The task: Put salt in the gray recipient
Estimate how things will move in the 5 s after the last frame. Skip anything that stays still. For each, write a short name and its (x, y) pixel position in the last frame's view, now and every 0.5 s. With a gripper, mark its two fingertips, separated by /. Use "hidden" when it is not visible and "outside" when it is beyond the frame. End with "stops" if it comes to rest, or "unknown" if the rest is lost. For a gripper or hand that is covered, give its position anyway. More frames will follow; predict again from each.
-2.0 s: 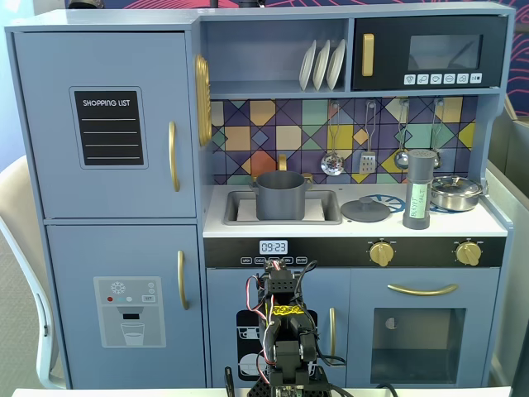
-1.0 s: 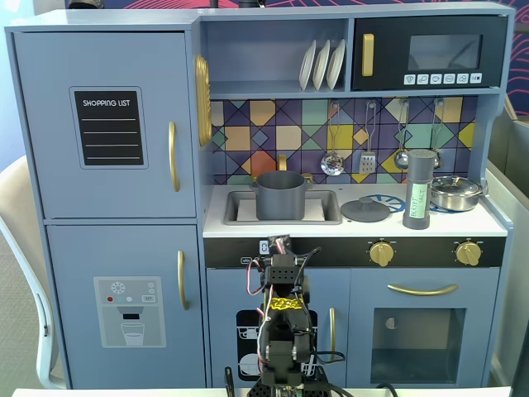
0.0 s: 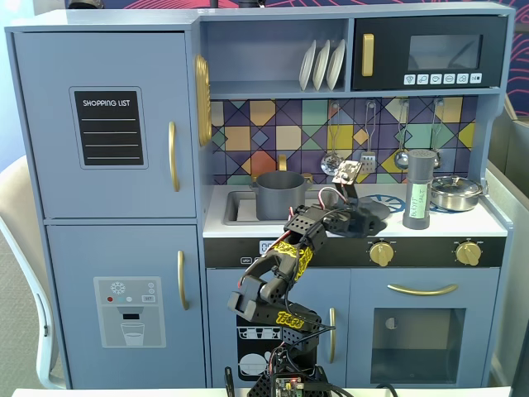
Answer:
gray salt shaker with green label: (419, 189) (419, 189) (419, 189) (419, 189) (419, 189) (420, 189) (416, 181) (409, 166) (350, 143) (294, 125) (265, 126)
black robot gripper: (386, 224)/(366, 214) (408, 198)/(383, 194) (425, 192)/(397, 191) (436, 189)/(410, 188) (441, 186)/(414, 186) (441, 185)/(416, 184) (435, 177)/(412, 175) (427, 164)/(404, 160) (361, 147)/(344, 132) (298, 134)/(290, 109) (264, 134)/(269, 107)

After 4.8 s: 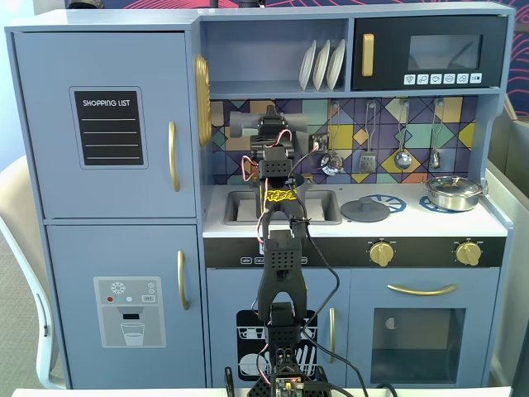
gray salt shaker with green label: (269, 126) (259, 126) (266, 143) (268, 154) (271, 154) (272, 153) (256, 138) (260, 142) (256, 139) (266, 130) (308, 132)
black robot gripper: (271, 135)/(271, 106) (252, 133)/(267, 108) (258, 148)/(276, 128) (259, 157)/(279, 141) (262, 157)/(283, 140) (264, 155)/(285, 138) (248, 141)/(269, 123) (252, 144)/(273, 126) (248, 142)/(268, 123) (261, 136)/(274, 111) (312, 138)/(308, 114)

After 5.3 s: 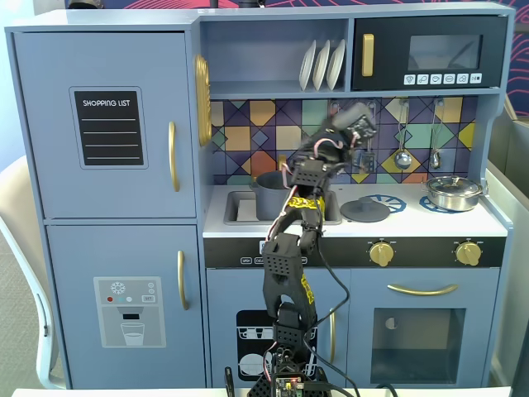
gray salt shaker with green label: (336, 134) (382, 157) (398, 171) (414, 185) (418, 183) (417, 188) stops
black robot gripper: (347, 141)/(331, 118) (398, 155)/(376, 147) (415, 167)/(392, 162) (432, 179)/(408, 176) (436, 177)/(412, 175) (436, 181)/(413, 180) (441, 197)/(414, 194) (404, 212)/(383, 205) (320, 246)/(306, 242) (287, 281)/(278, 280) (283, 289)/(275, 289)

